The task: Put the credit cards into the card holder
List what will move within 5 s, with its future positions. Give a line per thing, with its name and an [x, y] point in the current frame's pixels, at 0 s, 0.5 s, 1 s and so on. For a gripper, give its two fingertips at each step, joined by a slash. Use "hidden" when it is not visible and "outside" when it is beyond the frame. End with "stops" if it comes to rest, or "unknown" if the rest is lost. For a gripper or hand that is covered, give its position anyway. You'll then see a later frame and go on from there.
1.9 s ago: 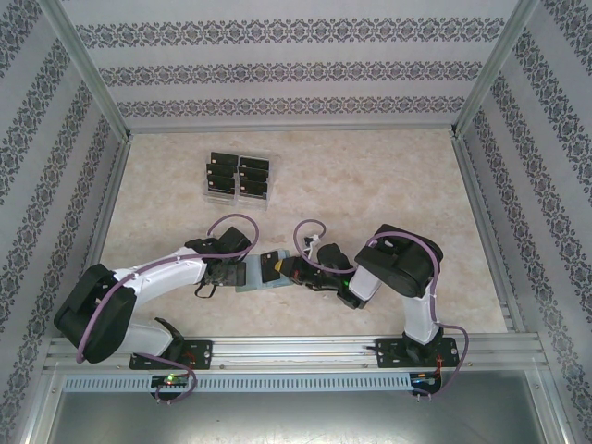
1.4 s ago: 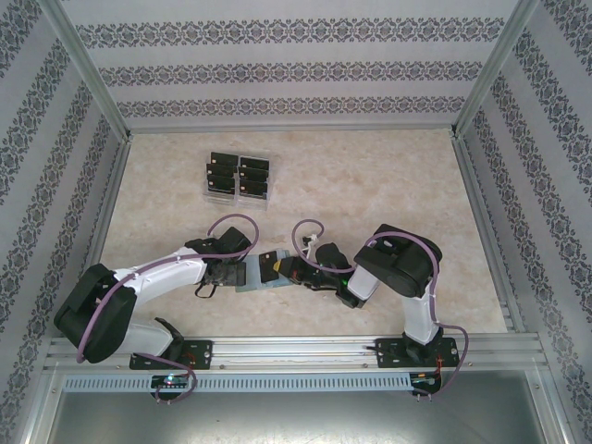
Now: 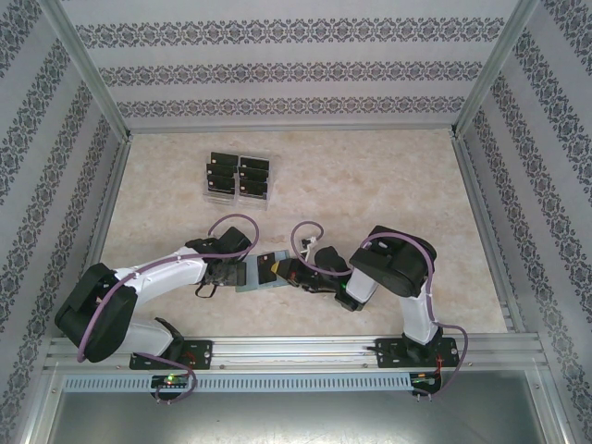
black credit card: [267, 268] [266, 269] [262, 271] [263, 271] [266, 273] [269, 274] [269, 274] [269, 274] [267, 274] [259, 274] [256, 274]
robot's left gripper: [203, 275]/[236, 276] [203, 275]/[236, 276] [203, 275]/[236, 276] [203, 275]/[236, 276] [205, 274]/[237, 275] [225, 253]/[258, 255] [245, 261]/[277, 266] [248, 265]/[280, 271] [243, 267]/[276, 272] [236, 268]/[268, 273] [231, 268]/[263, 271]
robot's right gripper: [274, 269]/[274, 269] [272, 270]/[272, 270] [267, 271]/[267, 271] [264, 266]/[271, 273] [272, 268]/[283, 273] [289, 274]/[290, 274] stops

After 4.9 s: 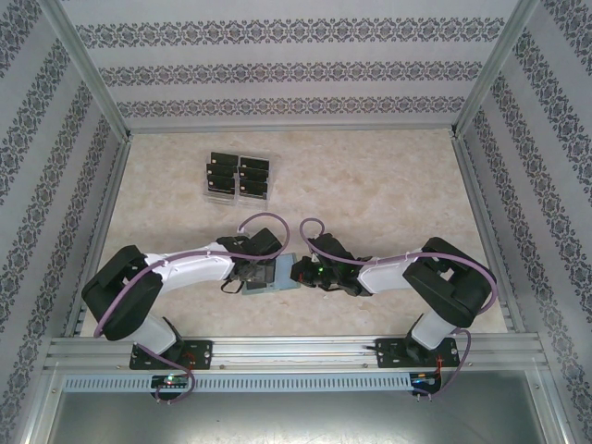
black credit card: [221, 185] [221, 185] [221, 185] [221, 185] [233, 186] [258, 191] [287, 199] stops
clear acrylic card stand: [238, 179] [238, 179] [238, 179] [238, 179] [250, 182] [276, 188] [304, 197] stops
robot's left gripper: [232, 268]/[264, 271] [231, 265]/[264, 268] [196, 215]/[225, 202] [196, 178]/[214, 160] [215, 164]/[229, 146] [258, 177]/[273, 160] [232, 167]/[247, 147] [208, 208]/[232, 191] [211, 247]/[239, 235] [221, 264]/[254, 264] [218, 269]/[251, 272]
robot's right gripper: [292, 274]/[292, 274] [292, 274]/[292, 275] [273, 240]/[285, 244] [300, 210]/[314, 217] [318, 199]/[331, 208] [324, 200]/[338, 208] [294, 196]/[308, 192] [283, 211]/[293, 202] [280, 234]/[290, 226] [292, 262]/[305, 261] [285, 264]/[298, 264]

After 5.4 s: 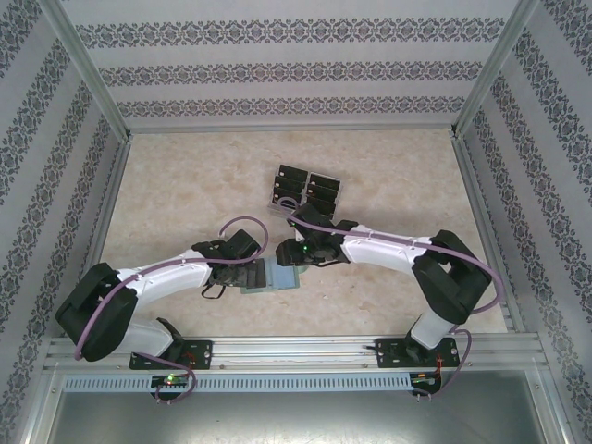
robot's right gripper: [281, 258]/[295, 258] [281, 259]/[295, 258] [281, 261]/[293, 260] [279, 263]/[289, 262] [273, 262]/[282, 261] [277, 269]/[289, 268] [277, 254]/[290, 251] [278, 262]/[291, 258] [279, 263]/[289, 260] [270, 268]/[280, 266] [263, 270]/[277, 269]

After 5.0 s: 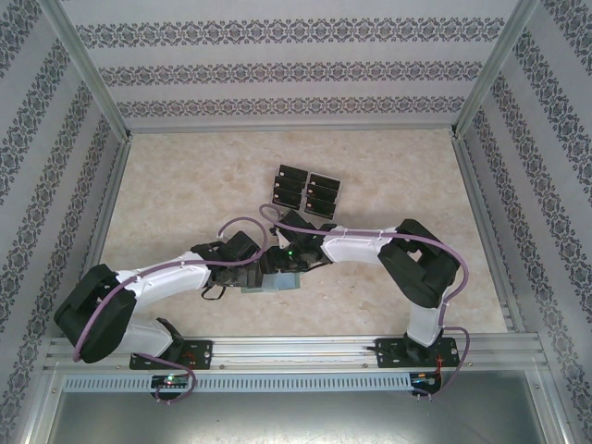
robot's left gripper: [216, 274]/[249, 276] [213, 267]/[246, 267] [225, 269]/[258, 277] [232, 273]/[263, 287] [235, 268]/[267, 281] [229, 269]/[260, 281] [221, 268]/[253, 277] [206, 264]/[240, 269] [222, 262]/[255, 263] [231, 265]/[262, 266] [233, 262]/[264, 263]
robot's right gripper: [263, 270]/[277, 269] [260, 268]/[275, 269] [260, 268]/[274, 269] [260, 268]/[274, 269] [259, 267]/[274, 269] [259, 268]/[274, 269] [264, 246]/[278, 249] [269, 250]/[284, 253] [279, 249]/[295, 251] [297, 268]/[314, 267] [305, 275]/[310, 274]

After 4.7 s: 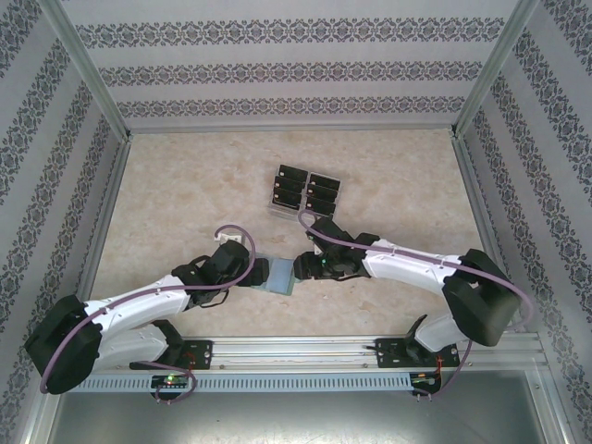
robot's left gripper: [231, 265]/[263, 265] [233, 261]/[264, 262] [234, 257]/[266, 257] [232, 256]/[264, 256] [202, 252]/[233, 243] [196, 252]/[227, 241] [197, 253]/[227, 241] [198, 253]/[228, 242] [198, 253]/[229, 242] [199, 254]/[230, 243] [213, 260]/[245, 256]
robot's right gripper: [299, 271]/[314, 271] [306, 275]/[308, 275] [313, 266]/[313, 266] [307, 258]/[317, 255] [286, 205]/[299, 199] [273, 216]/[282, 205] [280, 216]/[286, 207] [283, 211]/[284, 208] [281, 209]/[281, 208] [270, 201]/[270, 201] [297, 204]/[298, 204]

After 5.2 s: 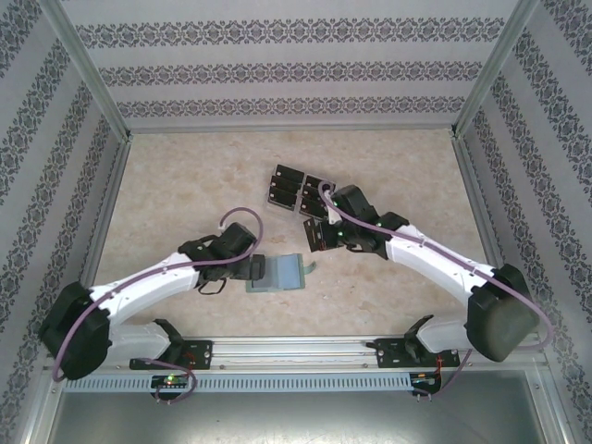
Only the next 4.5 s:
black credit card: [312, 235] [299, 252] [292, 261] [287, 267] [284, 269] [280, 269] [278, 267] [281, 266] [277, 269] [273, 269]
robot's left gripper: [224, 263]/[257, 266] [225, 266]/[257, 274] [221, 268]/[253, 275] [218, 269]/[250, 277] [216, 269]/[249, 276] [213, 268]/[246, 276] stops
robot's right gripper: [316, 235]/[316, 235] [304, 252]/[304, 252] [293, 263]/[293, 263] [293, 268]/[293, 268] [289, 269]/[289, 269] [285, 270]/[285, 270] [284, 268]/[284, 268] [286, 267]/[286, 267] [282, 270]/[282, 270] [279, 270]/[279, 270]

